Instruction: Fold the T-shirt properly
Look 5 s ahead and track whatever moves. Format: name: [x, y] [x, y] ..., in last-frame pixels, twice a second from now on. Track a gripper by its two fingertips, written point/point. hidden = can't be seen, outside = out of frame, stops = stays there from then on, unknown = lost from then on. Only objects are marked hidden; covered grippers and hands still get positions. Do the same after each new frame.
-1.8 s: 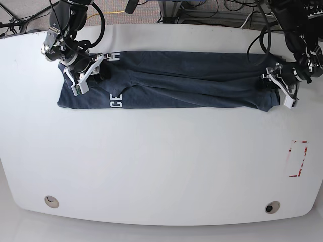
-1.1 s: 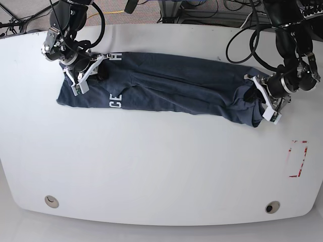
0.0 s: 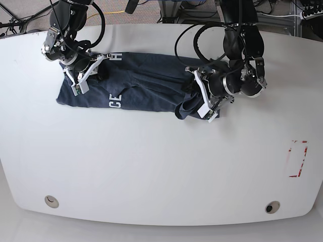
navy T-shirt with white lettering: [141, 84] [142, 83] [144, 82] [144, 82] [145, 82] [146, 82] [146, 82] [148, 82] [144, 91] [138, 104] [142, 105]
robot's left gripper: [191, 99]/[183, 94] [168, 108]/[153, 96] [209, 120]/[193, 112] [210, 109]/[206, 108] [211, 102]/[207, 101] [214, 102]/[211, 100] [215, 102]/[211, 100] [215, 102]/[212, 100] [206, 105]/[202, 103] [179, 119]/[176, 119] [171, 119]/[168, 119]
robot's right gripper: [105, 79]/[103, 79] [105, 79]/[103, 79] [105, 80]/[103, 80] [105, 91]/[90, 95] [73, 96]/[53, 93] [63, 88]/[47, 81] [88, 91]/[74, 86] [96, 85]/[90, 84] [84, 95]/[81, 95] [105, 114]/[102, 115] [129, 117]/[126, 119]

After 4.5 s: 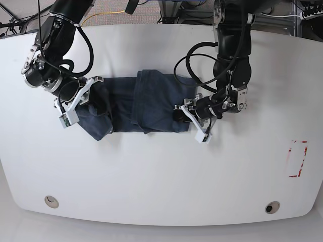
navy T-shirt with white lettering: [138, 104] [142, 105] [145, 105] [149, 107] [154, 108] [162, 111] stops
robot's left gripper: [181, 119]/[178, 119] [171, 119]/[168, 119] [171, 118]/[168, 118] [171, 118]/[168, 118] [180, 120]/[172, 120] [192, 125]/[179, 125] [214, 138]/[202, 137] [252, 133]/[240, 131] [269, 126]/[257, 125] [268, 123]/[256, 122] [267, 119]/[255, 118]
robot's right gripper: [103, 113]/[100, 114] [127, 118]/[125, 119] [141, 117]/[139, 119] [158, 113]/[135, 124] [169, 120]/[144, 134] [166, 115]/[141, 131] [163, 112]/[139, 128] [171, 98]/[149, 113] [209, 75]/[192, 100] [186, 85]/[167, 108] [174, 88]/[155, 109]

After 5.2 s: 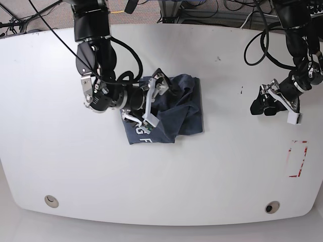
navy T-shirt with white lettering: [161, 109] [163, 109] [163, 109] [162, 109] [161, 109] [161, 110] [164, 111] [177, 113] [181, 115] [182, 116] [192, 118]
robot's left gripper: [267, 119]/[255, 118] [267, 117]/[255, 116] [265, 119]/[253, 118] [220, 117]/[207, 109] [184, 112]/[179, 108] [183, 104]/[179, 100] [199, 127]/[195, 123] [204, 143]/[200, 140] [202, 159]/[197, 155] [204, 148]/[184, 142] [191, 132]/[172, 127]
robot's right gripper: [177, 95]/[156, 115] [224, 110]/[205, 130] [196, 120]/[175, 138] [142, 130]/[127, 140] [143, 142]/[140, 144] [140, 135]/[139, 135] [134, 106]/[133, 107] [153, 95]/[152, 95] [159, 101]/[158, 102] [114, 107]/[113, 108] [107, 108]/[106, 109]

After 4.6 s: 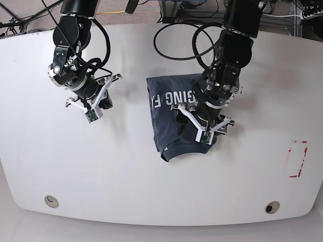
navy T-shirt with white lettering: [182, 116] [194, 119] [227, 117] [288, 106] [317, 95] stops
robot's left gripper: [202, 144]/[182, 139] [190, 130]/[172, 124] [234, 133]/[218, 124] [297, 118]/[282, 110] outside/[313, 102] [306, 140]/[290, 131] [264, 107]/[245, 98] [243, 33]/[223, 24] outside outside outside
robot's right gripper: [110, 108]/[109, 109] [106, 108]/[105, 109] [106, 109]/[105, 109] [106, 109]/[105, 110] [106, 110]/[105, 111] [101, 115]/[100, 115] [96, 80]/[95, 80] [92, 29]/[90, 29] outside outside outside

